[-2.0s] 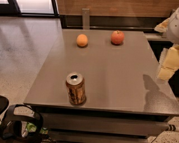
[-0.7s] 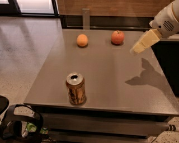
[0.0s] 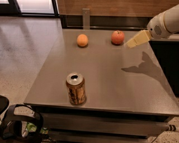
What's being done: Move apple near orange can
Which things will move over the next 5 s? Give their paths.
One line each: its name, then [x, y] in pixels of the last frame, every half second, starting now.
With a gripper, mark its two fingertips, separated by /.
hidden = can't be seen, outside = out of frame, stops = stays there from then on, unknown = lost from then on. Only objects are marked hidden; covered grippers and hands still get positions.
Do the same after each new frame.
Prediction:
red apple: [117, 37] [117, 37] [117, 37] [118, 37] [118, 37] [117, 37] [114, 37] [114, 37] [112, 37] [115, 36] [121, 35]
robot gripper with yellow fingers: [125, 46]/[149, 24] [118, 43]/[140, 24] [115, 41]/[137, 24] [112, 42]/[132, 25] [109, 42]/[128, 27] [106, 42]/[123, 29] [106, 43]/[116, 32] [106, 43]/[112, 34] [105, 42]/[109, 35] [108, 42]/[112, 34] [114, 42]/[118, 34]

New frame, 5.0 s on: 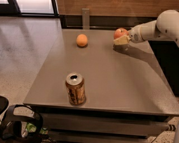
red apple: [121, 35] [123, 40] [122, 43] [119, 47] [117, 50] [115, 51] [114, 54] [107, 62] [101, 68] [97, 76] [96, 78]
robot gripper with yellow fingers: [114, 42]/[118, 34] [116, 48]/[119, 38] [115, 52]/[118, 41] [112, 57]/[115, 45] [110, 61]/[113, 48] [109, 61]/[111, 49] [108, 64]/[110, 51] [101, 72]/[103, 59] [95, 79]/[97, 66] [90, 87]/[94, 74] [89, 89]/[93, 76]

